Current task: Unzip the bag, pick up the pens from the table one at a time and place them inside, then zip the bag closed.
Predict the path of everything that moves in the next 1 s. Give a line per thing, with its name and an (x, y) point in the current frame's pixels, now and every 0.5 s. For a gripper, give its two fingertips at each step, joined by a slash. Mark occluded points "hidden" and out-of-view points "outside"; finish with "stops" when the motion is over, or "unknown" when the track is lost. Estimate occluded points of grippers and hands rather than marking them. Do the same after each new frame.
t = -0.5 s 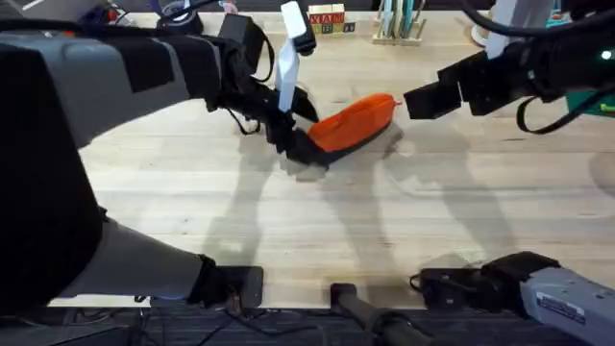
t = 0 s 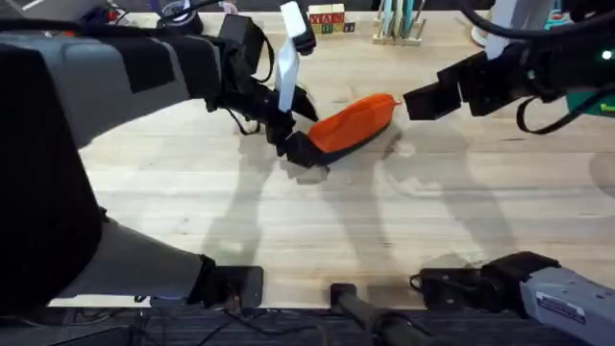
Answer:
robot's left gripper: (318, 121)/(329, 153) (303, 96)/(325, 130) (269, 93)/(305, 130)

